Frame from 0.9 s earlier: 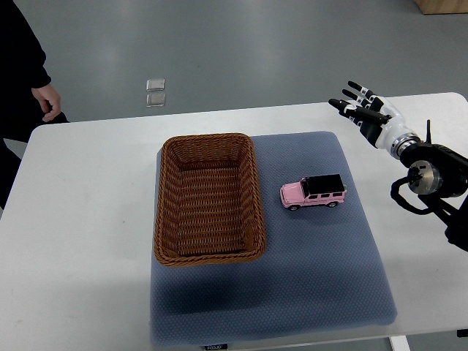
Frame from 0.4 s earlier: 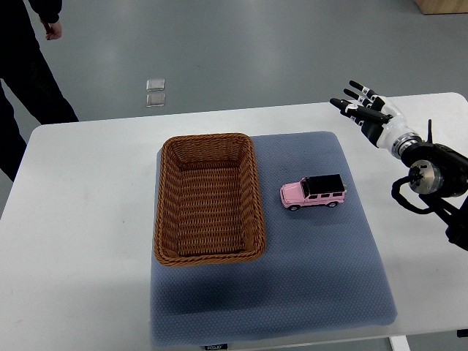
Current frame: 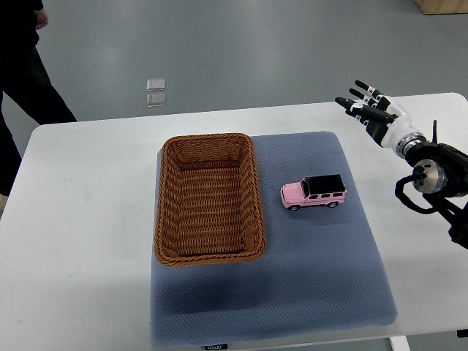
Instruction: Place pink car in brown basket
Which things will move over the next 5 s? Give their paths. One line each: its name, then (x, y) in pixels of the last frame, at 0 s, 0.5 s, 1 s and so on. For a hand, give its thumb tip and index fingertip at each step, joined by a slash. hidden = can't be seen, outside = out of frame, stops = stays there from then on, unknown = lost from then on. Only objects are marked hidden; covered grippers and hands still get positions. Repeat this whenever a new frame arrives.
pink toy car: (313, 192) (313, 192) (313, 192) (313, 192) (313, 192) (313, 192) (313, 192) (314, 189) (306, 154) (266, 130) (241, 158)
black and white robot hand: (336, 99)/(356, 82) (343, 95)/(363, 79) (340, 97)/(360, 79) (331, 108)/(345, 73) (336, 154)/(326, 107) (337, 190)/(313, 142) (331, 208)/(306, 164) (328, 204)/(309, 172) (319, 167)/(305, 140) (280, 141)/(266, 112) (260, 165)/(236, 130)

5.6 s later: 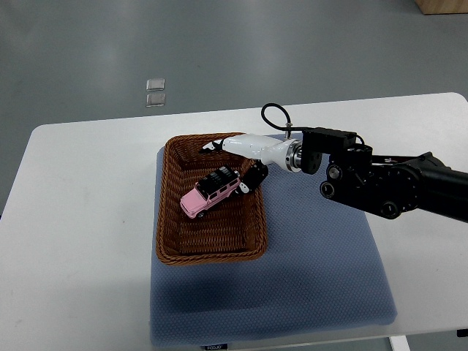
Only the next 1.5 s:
black and white robot hand: (235, 193)/(200, 151) (262, 123)/(258, 75) (320, 108)/(340, 81) (333, 108)/(355, 88)

